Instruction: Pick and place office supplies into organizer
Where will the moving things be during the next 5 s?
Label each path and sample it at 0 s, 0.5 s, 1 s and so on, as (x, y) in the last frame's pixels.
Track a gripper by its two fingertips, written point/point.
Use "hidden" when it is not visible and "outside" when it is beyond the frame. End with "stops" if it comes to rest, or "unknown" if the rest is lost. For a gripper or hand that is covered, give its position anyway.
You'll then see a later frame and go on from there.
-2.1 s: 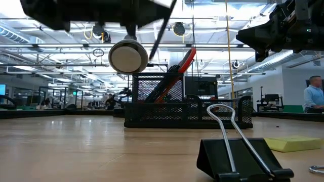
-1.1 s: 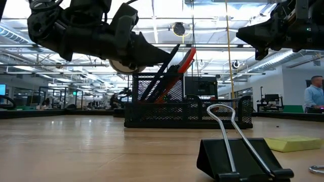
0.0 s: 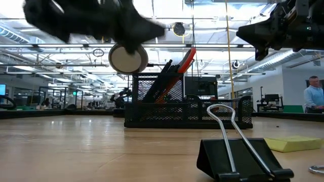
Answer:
black binder clip: (242, 152) (242, 152) (242, 152) (242, 152) (242, 152) (242, 152) (242, 152) (242, 152) (242, 152) (242, 152) (235, 141)
robot's left gripper: (166, 33)/(166, 27) (83, 24)/(83, 23) (81, 38)/(81, 38) (86, 51)/(85, 51) (86, 64)/(86, 64) (85, 67)/(84, 67) (87, 63)/(86, 63) stops
robot's right gripper: (241, 42)/(239, 45) (240, 49)/(239, 52) (242, 52)/(240, 54) (244, 27)/(242, 30) (214, 14)/(212, 16) outside outside/(211, 4) (232, 52)/(202, 80) (223, 109)/(196, 123) (222, 117)/(195, 131) (237, 171)/(210, 169)

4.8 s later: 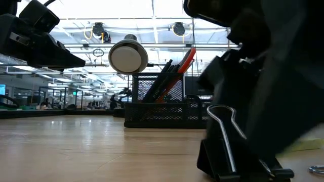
black binder clip: (242, 152) (225, 126) (174, 74) (147, 70) (153, 93) (160, 105) (162, 110) (162, 112) (162, 113) stops
red-handled scissors: (176, 77) (176, 77) (176, 77) (176, 77) hidden hidden hidden (169, 78) (168, 76) stops
robot's left gripper: (86, 64)/(85, 63) (86, 63)/(85, 63) (86, 64)/(85, 63) (85, 68)/(84, 68) (85, 69)/(84, 68) (86, 69)/(85, 69) stops
robot's right gripper: (229, 170)/(199, 167) (213, 154)/(211, 154) (151, 18)/(151, 18) (145, 80)/(145, 80) (152, 95)/(152, 95) (157, 104)/(157, 104) (160, 110)/(160, 110) (158, 117)/(158, 117) (157, 111)/(158, 109) (177, 24)/(173, 30) (299, 57)/(251, 77)

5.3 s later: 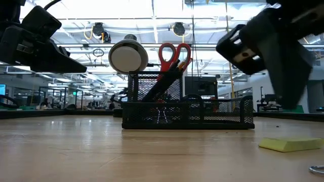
black binder clip: (321, 169) (321, 169) hidden (186, 41) (152, 74) (146, 95) (149, 105) (147, 111) (145, 115) stops
robot's right gripper: outside/(276, 123) outside outside (170, 31)/(170, 31) (145, 72)/(145, 72) (142, 93)/(142, 93) (147, 102)/(147, 102) (146, 102)/(147, 102) (159, 36)/(158, 38) outside/(286, 25) outside

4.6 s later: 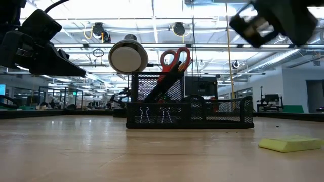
black binder clip: hidden hidden hidden hidden hidden (166, 53) (155, 90) (151, 106) (150, 108) (150, 110) (150, 111)
robot's right gripper: outside/(293, 59) outside outside outside outside (151, 58)/(151, 58) (144, 105)/(144, 105) (141, 103)/(142, 102) (165, 58)/(165, 57) (205, 68)/(205, 67) (204, 99)/(204, 99)

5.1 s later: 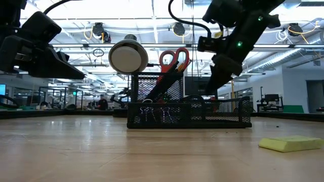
black binder clip: (150, 111) (150, 111) (145, 111) stops
yellow eraser: (291, 144) (291, 144) (291, 144) (291, 144) (291, 144) (291, 144) (291, 144) (291, 144) (287, 143) (265, 140) (183, 129)
robot's right gripper: (204, 102)/(204, 102) (211, 110)/(211, 110) (214, 113)/(214, 113) (213, 97)/(213, 97) (221, 26)/(217, 29) (286, 57)/(250, 63) (295, 113)/(252, 110) (306, 158)/(261, 144) (317, 176)/(269, 160) (293, 164)/(282, 161) (220, 89)/(218, 90)

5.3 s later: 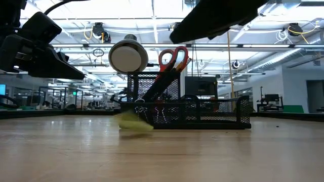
black binder clip: (160, 116) (160, 116) (160, 116) (160, 116) hidden hidden hidden hidden (164, 115) (166, 116) (167, 116)
black binder clip: (143, 111) (143, 111) (143, 111) (143, 111) hidden hidden hidden hidden (146, 112) (149, 112) (151, 113)
yellow eraser: (134, 123) (131, 127) (128, 131) (126, 134) (126, 134) (128, 133) (138, 122) (146, 105) (152, 93) (152, 103) (153, 110)
robot's right gripper: (170, 50)/(170, 50) (169, 57)/(168, 59) (128, 124)/(128, 122) (125, 121)/(123, 119) (117, 153)/(117, 145) (125, 161)/(125, 156) (130, 122)/(129, 121) (132, 77)/(133, 76) (145, 97)/(146, 96) (145, 99)/(148, 97) (143, 72)/(145, 71)

